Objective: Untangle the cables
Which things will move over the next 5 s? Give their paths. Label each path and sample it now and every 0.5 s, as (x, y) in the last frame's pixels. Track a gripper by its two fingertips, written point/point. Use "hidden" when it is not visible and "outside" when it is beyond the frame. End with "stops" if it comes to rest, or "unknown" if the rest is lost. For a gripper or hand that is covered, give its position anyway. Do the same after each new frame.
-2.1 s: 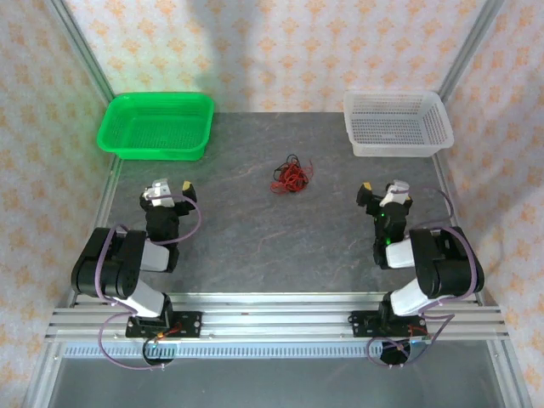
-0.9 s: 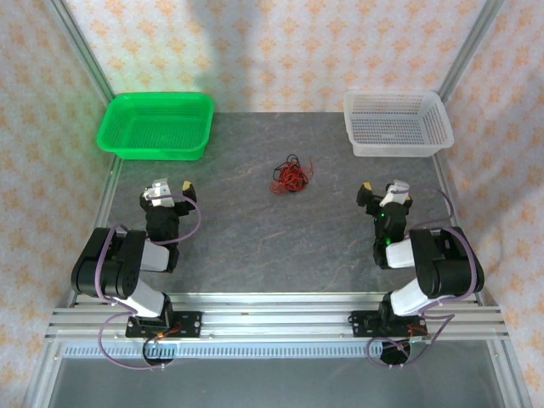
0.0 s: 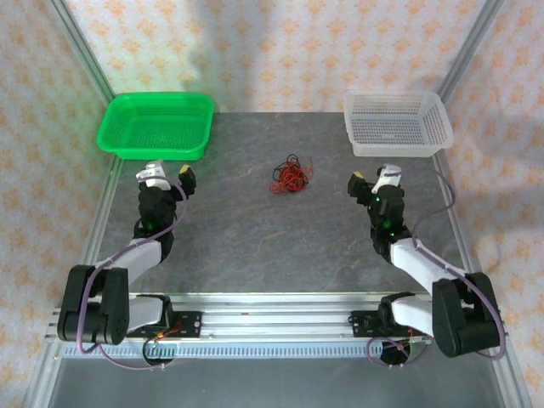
red cable: (289, 180) (289, 180) (289, 180) (291, 181) (295, 182) (290, 191) (285, 204) (281, 206) (278, 206) stops
red cable: (294, 178) (294, 178) (294, 178) (296, 178) (301, 178) (297, 188) (290, 202) (287, 204) (284, 203) (282, 202) (284, 206)
black cable: (287, 171) (287, 171) (287, 171) (289, 173) (293, 174) (289, 184) (283, 198) (279, 201) (276, 201) stops
black cable: (292, 171) (292, 171) (292, 171) (293, 172) (298, 173) (295, 182) (289, 197) (286, 199) stops
robot's left gripper: (157, 172)/(184, 167) (226, 156)/(253, 158) (279, 154)/(305, 162) (281, 172)/(304, 180) (288, 181)/(300, 185) (287, 193)/(289, 194) (284, 208)/(286, 209) (283, 215)/(285, 215) (281, 219)/(282, 219) (281, 219)/(282, 219) (263, 211)/(277, 218)
robot's right gripper: (359, 174)/(383, 179) (341, 176)/(362, 184) (339, 188)/(361, 198) (340, 196)/(363, 207) (343, 197)/(366, 207) (342, 198)/(364, 209) (318, 212)/(336, 221) (292, 220)/(309, 226) (287, 215)/(296, 217) (287, 214)/(287, 214) (294, 212)/(295, 212)

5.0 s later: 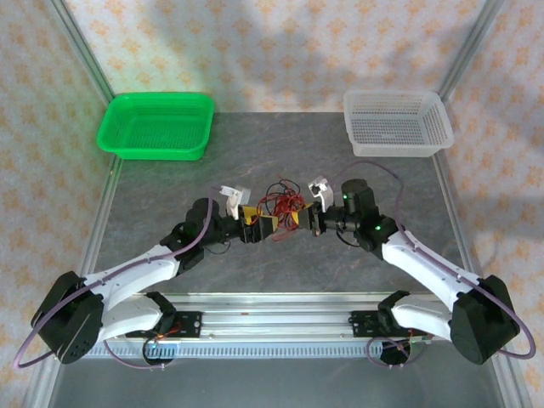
red cable: (275, 207) (274, 207) (272, 209) (268, 218) (264, 228) (261, 228) (259, 227) (261, 224) (258, 222) (250, 223) (233, 230)
red cable: (285, 207) (285, 209) (286, 212) (285, 221) (281, 231) (276, 230) (273, 228) (275, 225) (275, 225) (271, 228) (258, 233)
black cable: (275, 201) (272, 202) (269, 205) (264, 214) (258, 227) (256, 229) (253, 228) (254, 223) (253, 222) (249, 221) (236, 223)
black cable: (285, 201) (285, 203) (284, 208) (282, 219) (279, 230) (274, 229) (273, 226) (276, 224) (276, 228) (273, 231) (258, 235)
robot's left gripper: (263, 212)/(277, 219) (275, 212)/(281, 216) (268, 206)/(269, 206) (257, 224)/(259, 224) (257, 233)/(259, 232) (255, 235)/(257, 234) (253, 238)/(254, 238) (252, 220)/(254, 220) (226, 213)/(245, 212) (210, 196)/(234, 193) (208, 208)/(234, 207)
robot's right gripper: (294, 213)/(295, 213) (293, 219)/(294, 219) (299, 214)/(300, 213) (302, 218)/(312, 217) (291, 221)/(310, 227) (281, 232)/(298, 243) (287, 226)/(287, 226) (303, 222)/(303, 222) (299, 223)/(304, 222) (298, 210)/(317, 212) (272, 217)/(292, 219)

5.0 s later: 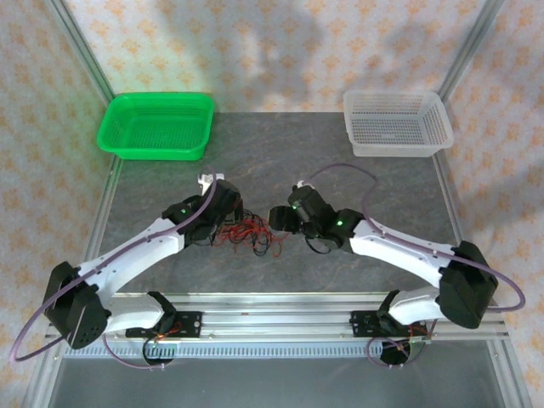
red cable: (233, 229) (235, 233) (229, 241) (228, 242) (232, 240) (241, 234) (250, 227) (259, 220) (258, 224) (258, 224) (250, 231)
red cable: (258, 233) (259, 235) (256, 240) (256, 241) (258, 239) (265, 234) (274, 229) (282, 224) (287, 231) (287, 232) (281, 236)
black cable: (236, 223) (237, 223) (234, 225) (233, 225) (237, 221) (243, 215) (250, 210) (256, 205) (254, 204) (252, 205) (239, 211)
black cable: (258, 235) (259, 236) (259, 236) (259, 236) (262, 233) (269, 229) (278, 225) (286, 221) (286, 224) (286, 225) (278, 228)
robot's left gripper: (207, 206)/(234, 205) (212, 238)/(241, 236) (219, 234)/(247, 231) (197, 223)/(225, 214) (207, 235)/(230, 226) (226, 233)/(248, 227) (255, 218)/(255, 218) (243, 201)/(252, 200) (246, 198)/(265, 198) (262, 216)/(280, 218) (242, 229)/(259, 230)
robot's right gripper: (274, 216)/(294, 218) (256, 218)/(275, 217) (255, 221)/(274, 217) (252, 233)/(270, 232) (263, 230)/(269, 230) (295, 222)/(295, 222) (314, 209)/(314, 209) (328, 217)/(328, 217) (309, 226)/(328, 232) (290, 221)/(309, 227) (295, 225)/(313, 229)

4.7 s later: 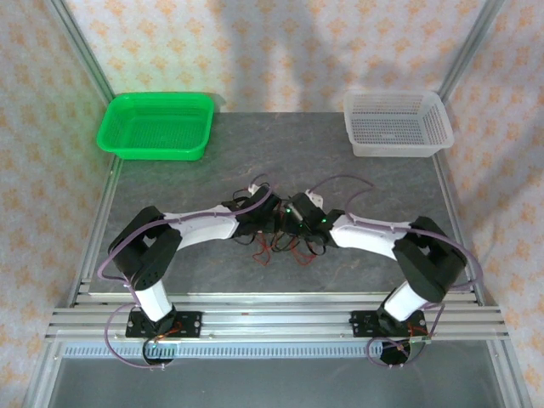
red cable: (258, 224) (244, 235) (239, 237) (236, 238) (237, 236) (245, 228) (256, 220) stops
red cable: (287, 233) (277, 239) (272, 240) (269, 241) (270, 241) (283, 238) (304, 232) stops
black cable: (250, 205) (231, 215) (227, 218) (226, 219) (227, 218) (230, 216) (238, 211) stops
black cable: (286, 226) (273, 229) (268, 232) (264, 233) (267, 233) (283, 227) (308, 218) stops
robot's left gripper: (256, 219)/(274, 220) (231, 233)/(249, 233) (225, 227)/(245, 225) (225, 214)/(239, 213) (219, 236)/(235, 235) (226, 226)/(242, 224) (238, 212)/(255, 211) (257, 196)/(275, 197) (254, 200)/(266, 200) (227, 201)/(241, 198) (232, 195)/(244, 192)
robot's right gripper: (288, 222)/(306, 227) (298, 225)/(315, 229) (315, 219)/(330, 223) (269, 216)/(286, 218) (266, 228)/(281, 228) (313, 221)/(318, 221) (344, 217)/(346, 217) (333, 201)/(343, 204) (303, 201)/(315, 204) (293, 210)/(306, 213) (291, 210)/(303, 213)

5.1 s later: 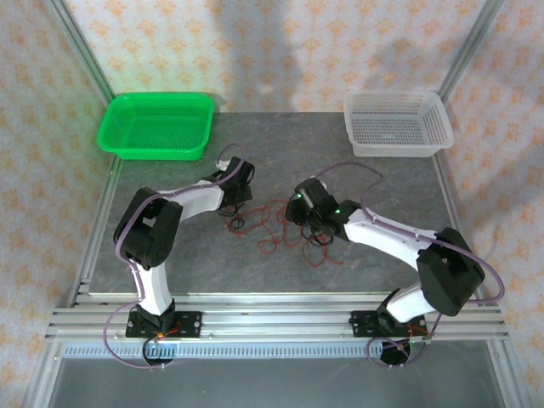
red cable: (258, 219) (263, 214) (265, 213) (266, 208) (265, 196) (265, 184) (264, 171) (257, 168) (250, 167) (246, 160) (242, 156)
black cable: (236, 211) (242, 199) (246, 209) (247, 213) (251, 214) (255, 214) (258, 214) (259, 215) (257, 217) (246, 223) (240, 230)
robot's left gripper: (235, 192)/(240, 191) (252, 175)/(252, 175) (262, 174)/(262, 174) (268, 166)/(268, 166) (266, 135)/(266, 135) (250, 109)/(250, 109) (243, 94)/(243, 94) (238, 79)/(238, 79) (238, 79)/(238, 79) (236, 58)/(236, 58) (237, 57)/(237, 57)
robot's right gripper: (291, 211)/(303, 214) (270, 217)/(281, 220) (264, 205)/(273, 206) (246, 198)/(256, 199) (250, 212)/(256, 213) (265, 220)/(271, 222) (266, 216)/(275, 220) (269, 217)/(281, 221) (275, 208)/(292, 205) (256, 204)/(272, 200) (244, 217)/(258, 214)

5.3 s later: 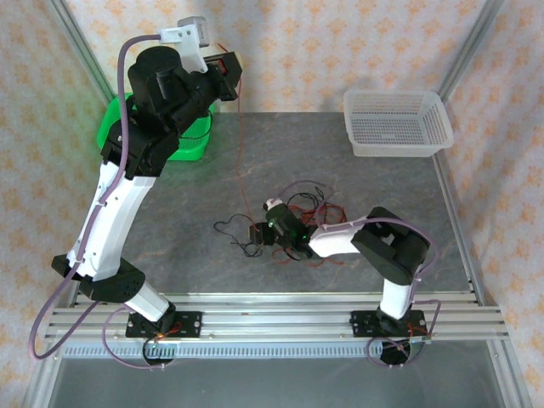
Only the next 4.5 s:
red cable: (240, 155) (217, 132) (192, 123) (177, 112) (166, 107) (162, 115) (165, 126) (170, 129) stops
robot's left gripper: (234, 54)/(234, 54) (200, 35)/(200, 35) outside outside outside (130, 31)/(130, 31) (151, 86)/(151, 86) (170, 132)/(181, 128) (171, 118)/(194, 106) (156, 85)/(182, 71)
robot's right gripper: (253, 230)/(267, 227) (268, 233)/(282, 231) (273, 222)/(288, 221) (276, 224)/(291, 223) (274, 222)/(290, 222) (262, 228)/(277, 226) (263, 224)/(279, 223) (269, 226)/(285, 226) (269, 229)/(286, 229) (236, 248)/(253, 244)

